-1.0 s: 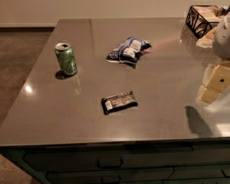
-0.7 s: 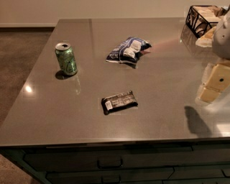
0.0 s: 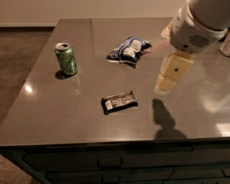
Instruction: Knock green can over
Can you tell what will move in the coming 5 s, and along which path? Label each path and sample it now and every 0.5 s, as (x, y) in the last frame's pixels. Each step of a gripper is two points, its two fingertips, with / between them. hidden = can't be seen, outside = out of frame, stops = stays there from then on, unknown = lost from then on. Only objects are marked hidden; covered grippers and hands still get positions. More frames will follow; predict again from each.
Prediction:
green soda can: (66, 59) (66, 59) (66, 59) (66, 59) (66, 59) (66, 59) (66, 59) (68, 58) (70, 54) (75, 51) (82, 58)
robot gripper: (161, 92)/(164, 71) (122, 85)/(128, 65) (94, 80)/(100, 61) (76, 74)/(83, 56) (63, 70)/(70, 54) (53, 67)/(62, 52) (51, 64)/(59, 49) (54, 60)/(61, 51) (58, 55)/(64, 49) (64, 54)/(69, 47) (73, 64)/(76, 56)

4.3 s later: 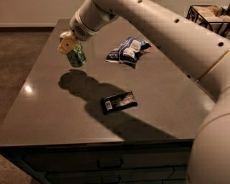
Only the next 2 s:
green soda can: (73, 49) (80, 56) (86, 63) (91, 68) (93, 70)
robot gripper: (61, 51)/(67, 45) (70, 60)/(74, 53) (78, 70)/(81, 62) (85, 78)/(86, 68) (87, 82)/(88, 71)

